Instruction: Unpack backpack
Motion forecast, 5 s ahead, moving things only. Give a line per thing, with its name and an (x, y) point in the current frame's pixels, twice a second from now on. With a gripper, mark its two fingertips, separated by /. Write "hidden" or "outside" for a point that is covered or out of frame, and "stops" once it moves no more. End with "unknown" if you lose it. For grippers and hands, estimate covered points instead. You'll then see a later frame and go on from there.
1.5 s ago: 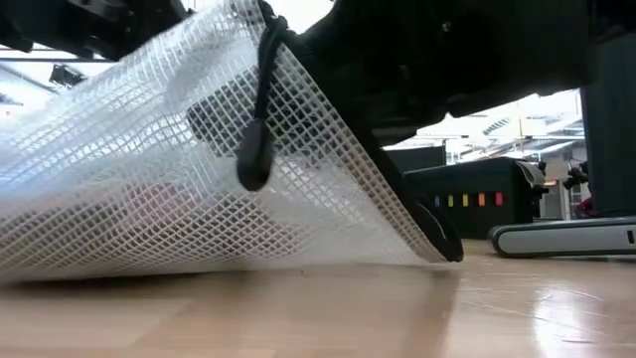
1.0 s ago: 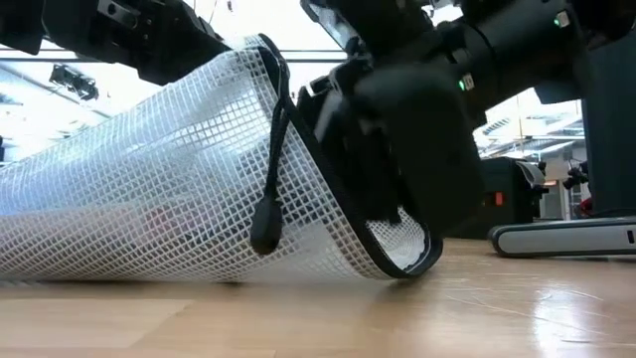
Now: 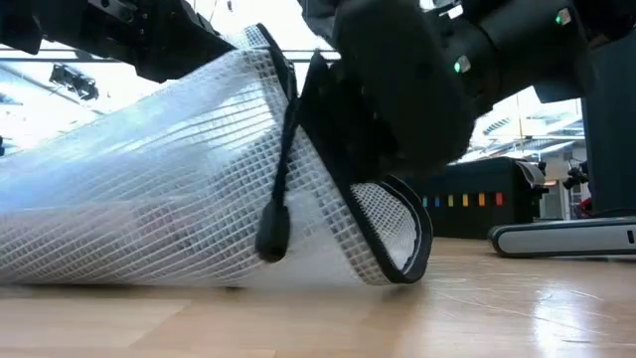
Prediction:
translucent mesh zipper pouch: (191, 184) (194, 185) (197, 186) (200, 186) (204, 185) (195, 183) (180, 178) (184, 175) (184, 177) (186, 174) (188, 172)
pale pink box: (124, 223) (141, 224) (159, 224) (161, 223) (147, 221) (136, 224) (106, 231) (137, 231) (148, 230) (143, 226) (137, 221)
robot's left gripper: (264, 70)/(264, 70) (269, 69)/(269, 69) (273, 70)/(273, 70) (270, 76)/(270, 76) (273, 68)/(273, 68) (267, 69)/(267, 69) (256, 54)/(256, 54) (257, 50)/(257, 50) (255, 48)/(255, 48) (254, 51)/(254, 51) (255, 45)/(255, 45)
robot's right gripper: (217, 190)/(242, 183) (236, 213)/(264, 203) (293, 266)/(311, 239) (317, 230)/(332, 217) (261, 174)/(280, 182) (284, 213)/(299, 195) (269, 201)/(291, 195) (247, 229)/(276, 222) (249, 245)/(268, 240) (251, 242)/(255, 241) (194, 153)/(215, 156)

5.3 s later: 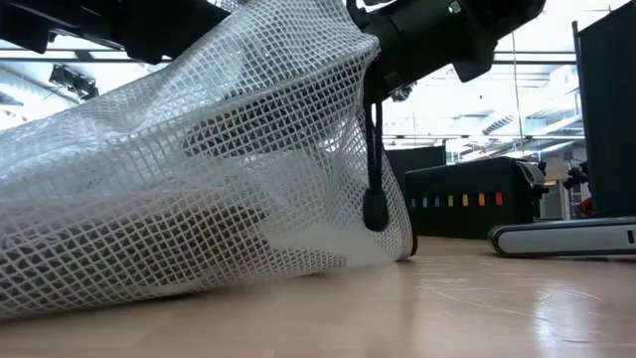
translucent mesh zipper pouch: (189, 171) (196, 165) (202, 158) (204, 169) (189, 179) (194, 173) (202, 182) (210, 190) (222, 198) (235, 205) (248, 211)
pale pink box: (134, 219) (125, 222) (116, 226) (114, 229) (109, 227) (109, 223) (120, 225) (130, 228) (158, 227) (198, 224) (237, 222)
robot's left gripper: (257, 33)/(257, 33) (253, 29)/(253, 29) (247, 26)/(244, 24) (215, 67)/(204, 60) (190, 98)/(182, 93) (189, 151)/(185, 147) (209, 179)/(205, 176) (238, 218)/(234, 217) stops
robot's right gripper: (186, 147)/(211, 151) (192, 137)/(224, 148) (210, 164)/(241, 167) (234, 196)/(260, 191) (236, 204)/(264, 201) (228, 202)/(254, 203) (216, 184)/(243, 186) (268, 229)/(289, 221) (263, 205)/(290, 197) (273, 207)/(296, 204) (265, 251)/(292, 246)

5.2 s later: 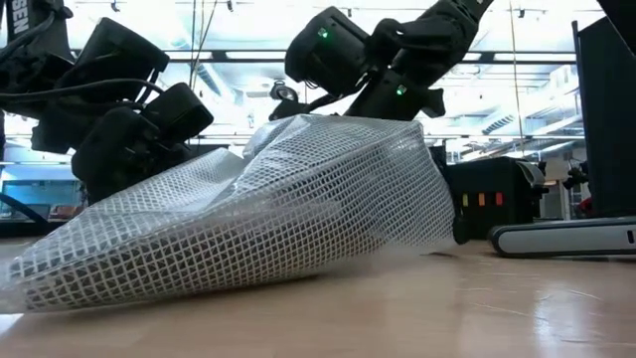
translucent mesh zipper pouch: (253, 214) (256, 206) (260, 199) (271, 205) (274, 208) (276, 209) (273, 212) (268, 217) (263, 221) (265, 221) (290, 217)
small white block: hidden hidden hidden (489, 99) (533, 165) hidden hidden hidden (543, 223) stops
pale pink box: (253, 221) (253, 224) (256, 226) (268, 226) (270, 227) (272, 227) (265, 230) (257, 233) (248, 237) (250, 237) (286, 235)
robot's right gripper: (270, 261)/(296, 255) (284, 236)/(293, 236) (310, 176)/(317, 180) (412, 146)/(411, 149) (481, 205)/(481, 203) (480, 221)/(484, 218) (424, 149)/(418, 158) (399, 190)/(391, 196) (361, 269)/(357, 262) (369, 272)/(369, 272) (398, 195)/(398, 195)

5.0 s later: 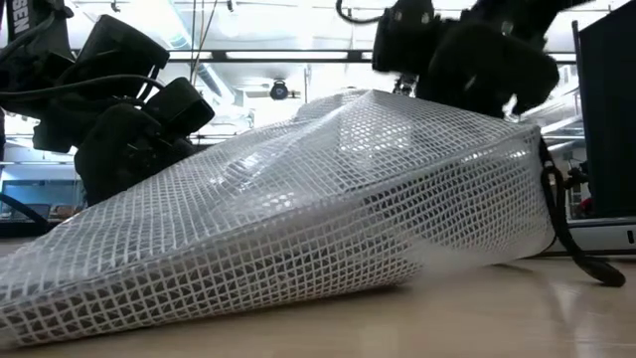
translucent mesh zipper pouch: (290, 217) (290, 218) (277, 223) (262, 227) (279, 224) (289, 224) (290, 224) (290, 224) (290, 224) (290, 224) (283, 219)
pale pink box: (286, 235) (286, 238) (270, 241) (252, 243) (273, 241) (286, 242) (288, 243) (288, 243) (288, 243) (288, 243) (278, 239)
robot's right gripper: (398, 195)/(398, 195) (377, 200)/(376, 200) (352, 280)/(355, 269) (360, 282)/(360, 282) (369, 215)/(369, 215) (417, 185)/(417, 185) (470, 138)/(470, 138) (553, 206)/(553, 206) (557, 217)/(548, 211) (442, 177)/(418, 175) (393, 225)/(360, 209)

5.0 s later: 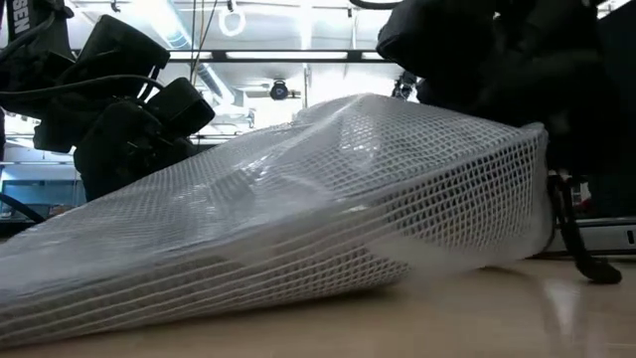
translucent mesh zipper pouch: (283, 219) (273, 209) (240, 196) (207, 184) (190, 179) (183, 179) (177, 179) (178, 180) (185, 181) stops
pale pink box: (278, 239) (248, 224) (207, 226) (166, 228) (194, 221) (268, 208) (343, 194) (415, 174) (486, 174) (494, 231) (492, 240)
robot's right gripper: (393, 225)/(360, 209) (356, 200)/(321, 172) (323, 116)/(286, 122) (231, 193)/(217, 174) (164, 276)/(184, 231) (157, 255)/(173, 222) (291, 168)/(279, 154) (485, 176)/(442, 165) (529, 180)/(506, 169) (524, 188)/(502, 178) (430, 100)/(413, 119)

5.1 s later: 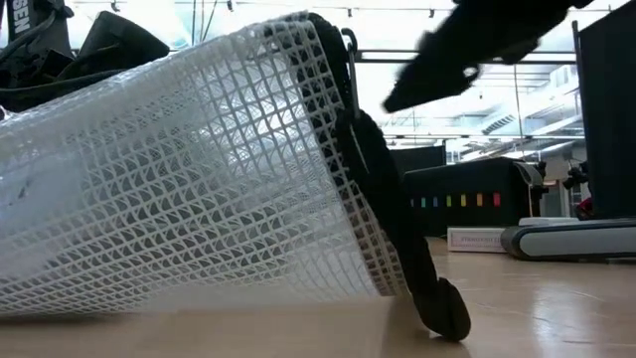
translucent mesh zipper pouch: (187, 181) (184, 178) (182, 174) (179, 171) (170, 157) (164, 145) (207, 169) (221, 169) (224, 167) (216, 167) (190, 162)
robot's left gripper: (245, 204)/(242, 202) (241, 125)/(235, 119) (165, 137)/(157, 131) (133, 219)/(123, 215) (158, 256)/(149, 254) (175, 242)/(167, 240) stops
robot's right gripper: (396, 85)/(380, 109) (343, 191)/(339, 190) (337, 183)/(333, 184) (332, 209)/(327, 206) (283, 259)/(284, 245) (255, 174)/(259, 169) (251, 143)/(256, 141) (265, 133)/(273, 116) (260, 116)/(270, 101) (261, 119)/(269, 95) (245, 120)/(250, 103)

